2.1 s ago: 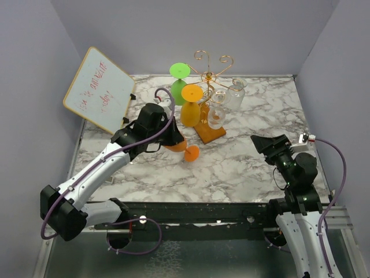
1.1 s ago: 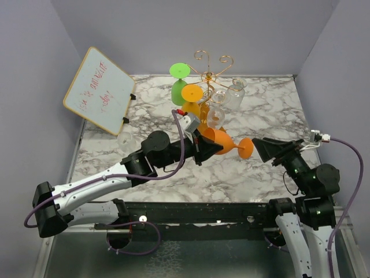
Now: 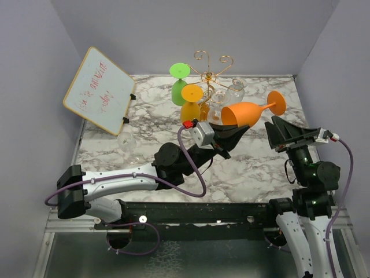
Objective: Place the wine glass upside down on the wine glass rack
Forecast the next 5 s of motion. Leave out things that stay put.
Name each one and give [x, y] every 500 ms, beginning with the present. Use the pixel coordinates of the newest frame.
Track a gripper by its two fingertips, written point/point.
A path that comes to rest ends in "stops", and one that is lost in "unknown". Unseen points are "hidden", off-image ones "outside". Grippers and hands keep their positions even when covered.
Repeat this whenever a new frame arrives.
orange plastic wine glass: [250, 112] [253, 113] [254, 115] [254, 114] [257, 116] [258, 123] [260, 133] [261, 139] [260, 142] [259, 142] [261, 135]
robot's left gripper: [249, 125]/[249, 125] [252, 126]/[252, 126] [255, 130]/[255, 130] [253, 126]/[253, 126] [256, 129]/[256, 129] [248, 129]/[258, 142] [220, 132]/[236, 147] [232, 123]/[246, 132] [253, 134]/[260, 137] [256, 139]/[257, 139] [257, 136]/[257, 136]
robot's right gripper: [274, 115]/[267, 121] [278, 108]/[271, 111] [277, 106]/[270, 109] [279, 107]/[270, 112] [272, 108]/[271, 108] [273, 113]/[273, 113] [268, 124]/[269, 124] [264, 133]/[264, 133] [260, 138]/[261, 138] [257, 140]/[258, 140] [253, 145]/[270, 131]

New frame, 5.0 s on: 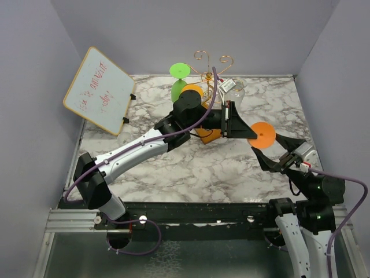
orange plastic wine glass: [261, 135] [255, 111] [230, 61] [188, 31] [187, 42] [186, 51] [193, 60] [199, 65] [203, 60] [202, 57] [197, 59]
robot's left gripper: [257, 135]/[257, 135] [248, 118]/[248, 118] [229, 77]/[229, 77] [194, 38]/[194, 38] [186, 37]/[186, 37] [186, 45]/[186, 45] [192, 52]/[192, 52] [200, 57]/[200, 57] [205, 51]/[205, 51] [203, 48]/[203, 48] [197, 49]/[197, 49]
robot's right gripper: [254, 145]/[270, 131] [269, 143]/[291, 130] [270, 143]/[292, 130] [269, 143]/[291, 130] [268, 143]/[290, 130] [268, 142]/[289, 129] [267, 142]/[288, 130] [267, 143]/[288, 130] [267, 144]/[288, 132] stops

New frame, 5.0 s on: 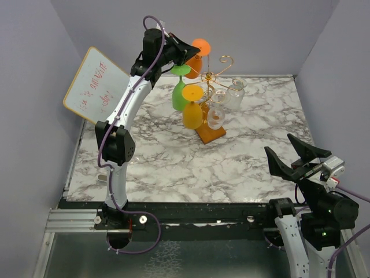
orange plastic wine glass: [197, 59] [195, 63] [194, 66] [195, 68] [197, 69] stops
clear wine glass: [129, 147] [129, 147] [129, 147] [129, 147] [129, 147] [129, 147] [129, 147] [129, 147] [145, 146] [177, 144] [209, 145]
robot's left gripper: [197, 49]/[197, 49] [194, 50]/[194, 49] [188, 52]/[191, 48] [173, 52]/[180, 46] [151, 63]/[161, 55] [125, 109]/[139, 103] [123, 129]/[131, 126] [131, 139]/[134, 138] [141, 139]/[141, 139] [184, 143]/[184, 143] [206, 147]/[206, 147]
robot's right gripper: [268, 145]/[289, 133] [267, 145]/[288, 133] [267, 145]/[288, 133] [267, 145]/[288, 133] [266, 145]/[286, 133] [265, 138]/[284, 129] [261, 132]/[276, 128] [259, 130]/[273, 128] [259, 128]/[271, 130] [246, 142]/[249, 151] [243, 143]/[241, 154]

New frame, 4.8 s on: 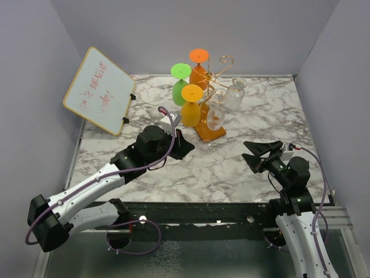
clear wine glass: [194, 144] [227, 147] [235, 144] [241, 141] [243, 139] [247, 139] stops
robot's left gripper: [194, 146]/[194, 146] [221, 150]/[221, 150] [234, 147]/[234, 147] [236, 148]/[236, 148] [234, 148]/[238, 150] [211, 132]/[225, 139] [227, 136]/[235, 140] [222, 129]/[228, 135] [237, 128]/[241, 132] [246, 137]/[247, 137] [246, 140]/[246, 140]
robot's right gripper: [245, 143]/[243, 154] [241, 143]/[239, 155] [241, 139]/[239, 148] [241, 137]/[240, 141] [242, 135]/[242, 135] [255, 128]/[256, 129] [245, 134]/[245, 134] [241, 139]/[241, 138] [246, 138]/[246, 138] [245, 141]/[245, 140] [243, 145]/[248, 136]

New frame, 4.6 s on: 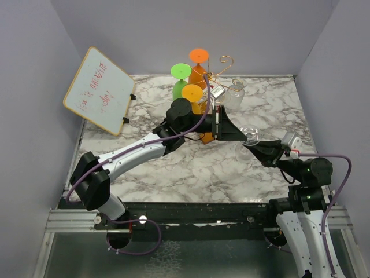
clear wine glass: [247, 143] [248, 141] [249, 138] [249, 138] [249, 138] [262, 116] [260, 79] [242, 50] [220, 52] [220, 57] [220, 62]
robot's left gripper: [247, 137]/[247, 137] [246, 140]/[246, 140] [246, 139]/[246, 139] [245, 140]/[245, 140] [243, 138]/[244, 139] [225, 133]/[231, 137] [201, 121]/[214, 130] [189, 122]/[204, 130] [184, 121]/[200, 128] [182, 120]/[199, 126] [180, 120]/[198, 125]
robot's right gripper: [245, 141]/[245, 140] [242, 147]/[250, 134] [247, 152]/[256, 139] [254, 132]/[256, 132] [250, 132]/[250, 132] [274, 113]/[275, 113] [266, 71]/[266, 72] [241, 40]/[241, 40] [216, 38]/[216, 38] [212, 48]/[212, 48] [217, 51]/[217, 51]

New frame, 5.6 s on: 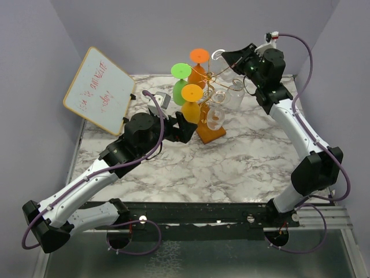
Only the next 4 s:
robot's left gripper: [179, 120]/[197, 125] [179, 120]/[196, 125] [178, 120]/[196, 125] [177, 121]/[194, 126] [176, 120]/[193, 125] [175, 120]/[193, 125] [170, 120]/[190, 124] [149, 117]/[172, 121] [119, 115]/[145, 117]
robot's right gripper: [223, 54]/[223, 54] [230, 52]/[231, 52] [224, 47]/[225, 48] [222, 51]/[223, 51] [221, 52]/[228, 55] [220, 46]/[233, 49] [227, 57]/[242, 58] [265, 95]/[283, 99] [273, 129]/[295, 137]

